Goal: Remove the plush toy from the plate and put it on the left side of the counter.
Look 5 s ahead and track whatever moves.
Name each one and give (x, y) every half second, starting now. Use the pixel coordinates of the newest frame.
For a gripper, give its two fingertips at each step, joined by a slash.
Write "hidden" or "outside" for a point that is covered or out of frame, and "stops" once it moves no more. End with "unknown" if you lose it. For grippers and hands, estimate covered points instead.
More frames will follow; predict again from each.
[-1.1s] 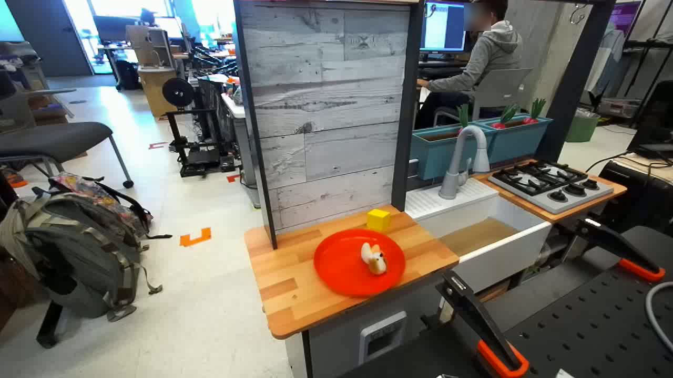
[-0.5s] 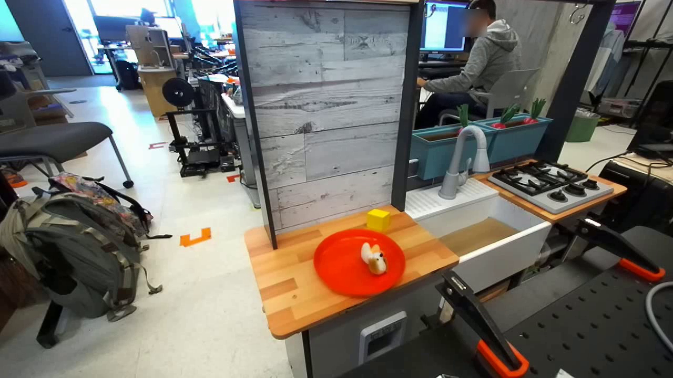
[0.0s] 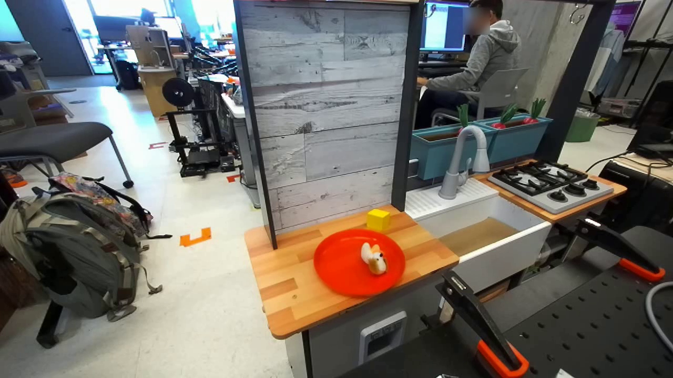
gripper: outside outside outside outside (480, 52)/(418, 38) (446, 163)/(394, 155) (437, 181)/(388, 175) (444, 211)/(395, 211) (425, 241)/(380, 243) (405, 253)/(365, 256) (385, 259)/(368, 260)

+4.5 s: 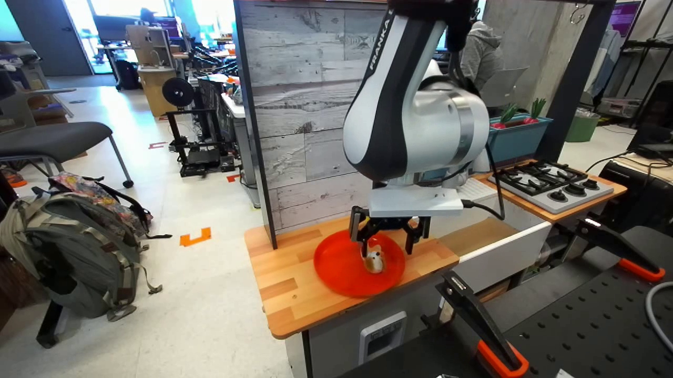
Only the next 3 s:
white and brown plush dog: (373, 258) (383, 252) (393, 245) (412, 234) (455, 216) (454, 216) (431, 235)
gripper: (406, 253)/(365, 255) (386, 259)/(367, 260) (380, 255)/(374, 255) (411, 237)/(405, 237) (456, 218)/(449, 217) (452, 221)/(445, 220) (429, 240)/(423, 239)

